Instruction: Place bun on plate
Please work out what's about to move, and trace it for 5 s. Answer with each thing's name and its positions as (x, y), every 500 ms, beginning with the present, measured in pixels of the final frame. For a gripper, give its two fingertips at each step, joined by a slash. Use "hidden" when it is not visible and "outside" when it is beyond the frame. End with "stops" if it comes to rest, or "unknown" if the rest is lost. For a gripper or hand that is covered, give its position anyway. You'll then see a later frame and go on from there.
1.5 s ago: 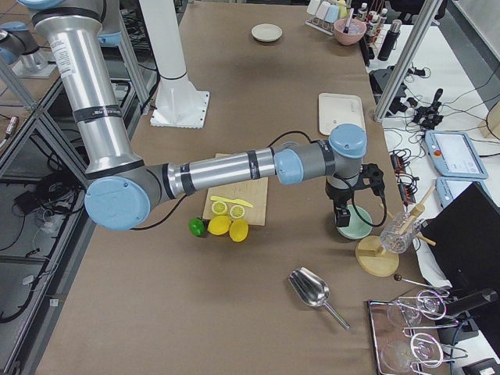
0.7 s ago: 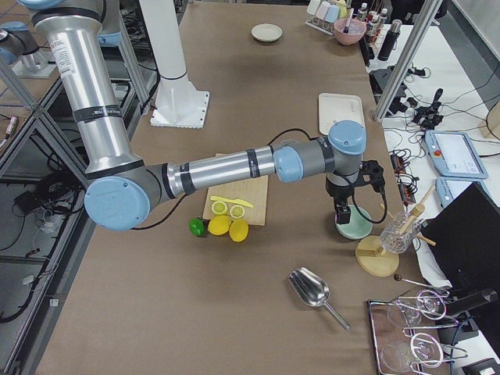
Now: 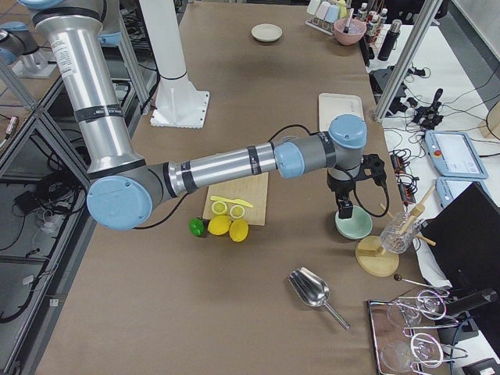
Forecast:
round cream plate: (266, 32) (266, 32) (266, 32) (266, 32) (266, 32) (266, 32) (266, 32) (266, 32) (266, 32) (267, 33) (279, 31)
robot's left gripper: outside outside outside outside (295, 1)/(294, 6) (286, 11)/(284, 16) (278, 20)/(275, 25) (276, 23)/(273, 28) (275, 26)/(272, 31) (274, 31)/(273, 32) (281, 32)/(281, 32)
robot's right gripper: (335, 193)/(342, 217) (337, 183)/(345, 206) (339, 177)/(347, 200) (337, 171)/(346, 194) (337, 171)/(345, 194) (338, 170)/(346, 193) (340, 167)/(348, 190) (341, 165)/(349, 188) stops

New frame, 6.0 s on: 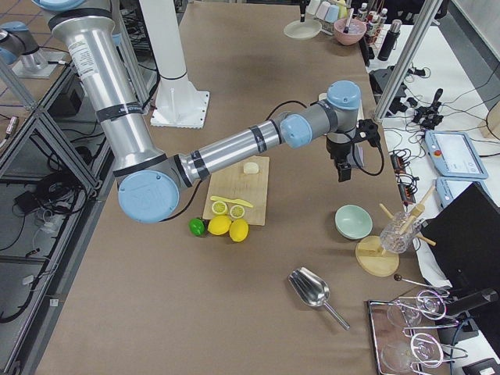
round cream plate: (302, 29) (296, 53) (290, 76) (284, 87) (277, 98) (270, 109) stops
robot's left gripper: (300, 23)/(300, 23) (299, 34)/(299, 35) (289, 66)/(289, 67) (274, 87)/(274, 87) (268, 95)/(268, 95) (274, 91)/(272, 94) (293, 68)/(292, 73) (307, 45)/(305, 51) (314, 33)/(311, 39) stops
robot's right gripper: (334, 159)/(342, 181) (334, 159)/(341, 180) (333, 160)/(341, 181) (332, 162)/(340, 183) (326, 162)/(333, 183) (322, 158)/(328, 180) (316, 150)/(323, 171) (303, 148)/(310, 169) (288, 145)/(292, 164) (274, 151)/(277, 169) (260, 156)/(263, 173)

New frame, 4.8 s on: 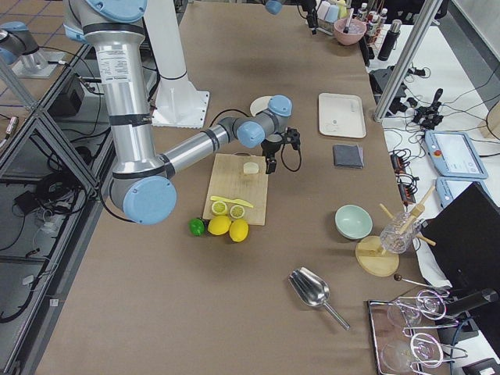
small pale bun: (251, 167) (251, 167) (251, 168) (251, 169) (253, 166) (256, 163) (262, 149) (274, 125) (285, 100) (276, 102) (271, 107)
robot's left gripper: (315, 29)/(312, 36) (315, 30)/(313, 36) (316, 31)/(314, 38) (315, 34)/(313, 41) (315, 36)/(312, 43) (315, 36)/(313, 43) (315, 37)/(312, 44) (315, 38)/(313, 45) (317, 39)/(314, 46) (319, 36)/(316, 43) (322, 32)/(320, 39)
robot's right gripper: (263, 156)/(267, 173) (256, 157)/(259, 172) (253, 158)/(256, 174) (252, 162)/(254, 177) (250, 167)/(252, 176) (252, 167)/(253, 168) (273, 138)/(274, 140) (291, 109)/(291, 111) (285, 98)/(286, 100) (276, 97)/(277, 98) (271, 93)/(276, 102)

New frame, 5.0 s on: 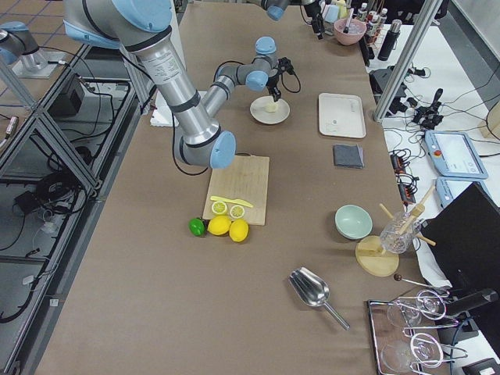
robot's left gripper: (322, 32)/(319, 39) (328, 18)/(328, 24) (327, 2)/(329, 5) outside outside outside outside outside outside outside outside
robot's right gripper: (271, 94)/(276, 101) (273, 86)/(280, 99) (289, 87)/(297, 102) (306, 111)/(317, 126) (318, 131)/(332, 147) (324, 144)/(338, 162) (323, 162)/(335, 183) (314, 182)/(322, 206) (309, 189)/(316, 213) (308, 191)/(315, 215) (308, 193)/(314, 217)

